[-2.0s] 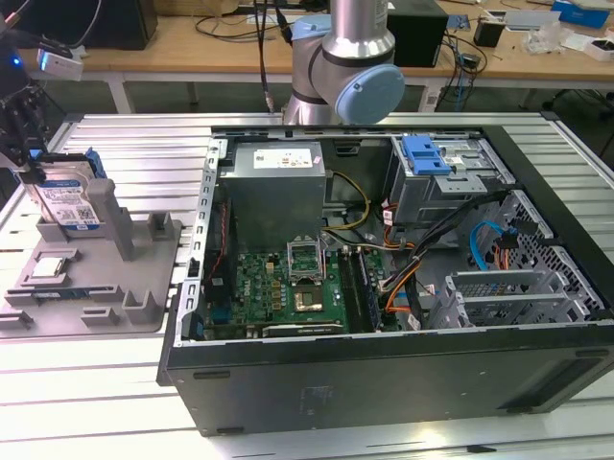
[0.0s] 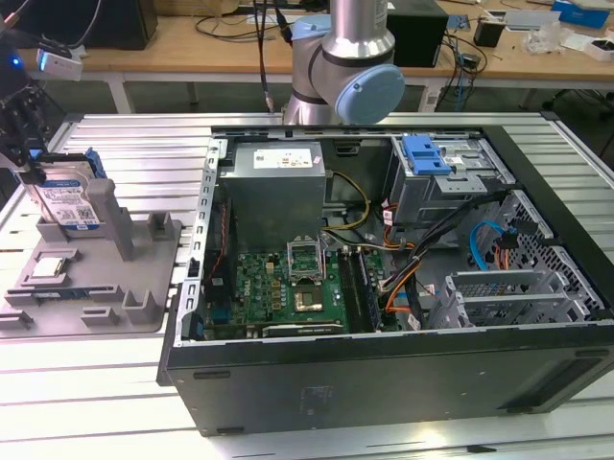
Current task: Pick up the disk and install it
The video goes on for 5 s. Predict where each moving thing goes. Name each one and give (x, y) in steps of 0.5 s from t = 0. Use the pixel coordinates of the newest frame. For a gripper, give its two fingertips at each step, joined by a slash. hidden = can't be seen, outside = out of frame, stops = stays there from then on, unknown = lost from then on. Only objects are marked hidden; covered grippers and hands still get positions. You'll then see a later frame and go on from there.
hard disk in blue caddy: (69, 196) (69, 196) (69, 196) (69, 196) (69, 196) (69, 194) (68, 193) (66, 190) (65, 187) (63, 184) (61, 181)
gripper: (46, 169)/(36, 184) (46, 170)/(37, 183) (45, 171)/(38, 183) (45, 171)/(37, 183) (45, 171)/(37, 182) (45, 169)/(37, 181) (44, 168)/(35, 179) (42, 165)/(34, 176) (40, 161)/(32, 173) (37, 157)/(29, 169) (35, 154)/(27, 165)

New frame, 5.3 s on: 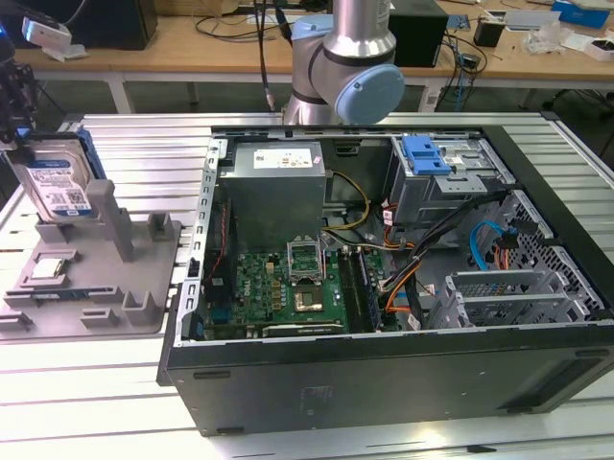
hard disk in blue caddy: (59, 178) (57, 174) (54, 169) (52, 164) (47, 157) (41, 145) (34, 134) (28, 123) (21, 112) (14, 99) (7, 87)
gripper: (34, 152)/(25, 163) (31, 146)/(22, 158) (27, 141)/(18, 152) (24, 135)/(14, 146) (18, 126)/(8, 136) (9, 112)/outside (2, 100)/outside outside outside outside outside

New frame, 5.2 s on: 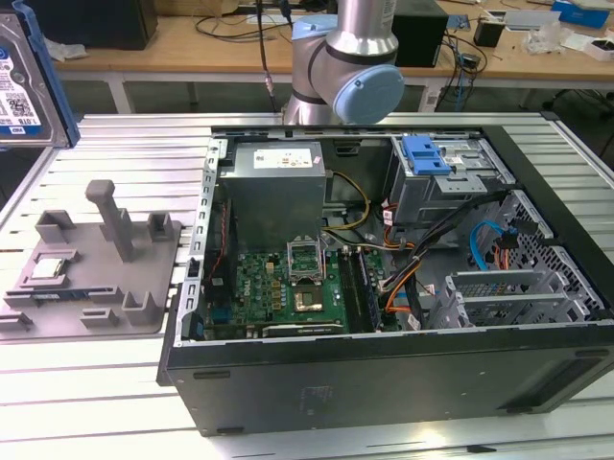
hard disk in blue caddy: (4, 81) (5, 81) (7, 81) (20, 83) (34, 85) (48, 87) (65, 89) (86, 93) (111, 96) (139, 100) (166, 104)
gripper: outside outside outside outside (0, 47)/outside (15, 49)/(2, 57) (31, 51)/(18, 60) (55, 54)/(43, 63) (82, 58)/(72, 67) (114, 62)/(105, 72) (138, 65)/(130, 76)

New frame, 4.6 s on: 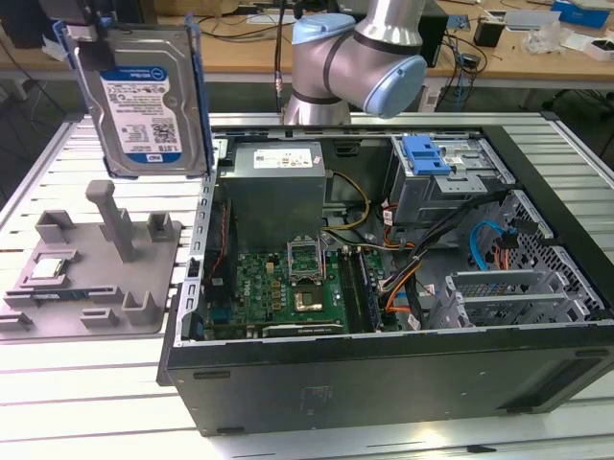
hard disk in blue caddy: (145, 101) (172, 105) (197, 109) (223, 113) (252, 117) (281, 121) (310, 126) (342, 129) (375, 133) (407, 137) (414, 139)
gripper: (119, 62)/(110, 73) (144, 66)/(137, 76) (177, 70)/(171, 81) (201, 73)/(197, 85) (226, 77)/(223, 89) (251, 80)/(250, 92) (292, 84)/(294, 97) (337, 89)/(342, 103) (368, 93)/(375, 107) (388, 96)/(396, 110) (388, 96)/(396, 110)

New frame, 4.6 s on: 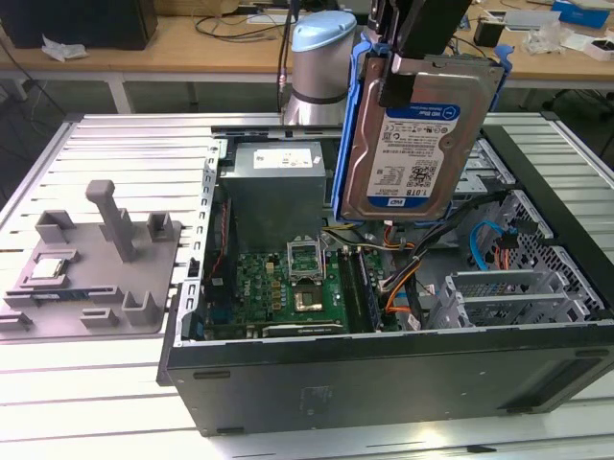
hard disk in blue caddy: (413, 138) (415, 139) (416, 140) (417, 141) (418, 142) (425, 149) (437, 153) (452, 156) (466, 159) (480, 162) (494, 165)
gripper: (388, 96)/(396, 110) (388, 96)/(396, 110) (388, 96)/(396, 110) (389, 96)/(397, 110) (392, 100)/(401, 115) (397, 106)/(407, 123) (409, 109)/(419, 126) (424, 113)/(435, 130) (437, 115)/(449, 133) (449, 117)/(462, 135) (466, 120)/(480, 138)

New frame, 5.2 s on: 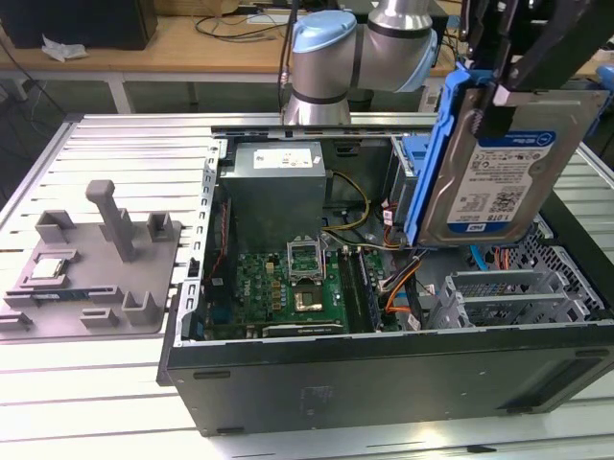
hard disk in blue caddy: (500, 166) (521, 170) (541, 173) (562, 177) (565, 178) (568, 180) stops
gripper: (473, 121)/(487, 139) (495, 124)/(511, 143) (519, 129)/(537, 147) (541, 134)/(560, 153) (548, 136)/(569, 155) (549, 136)/(569, 155) (550, 136)/(570, 155) (550, 137)/(570, 156) stops

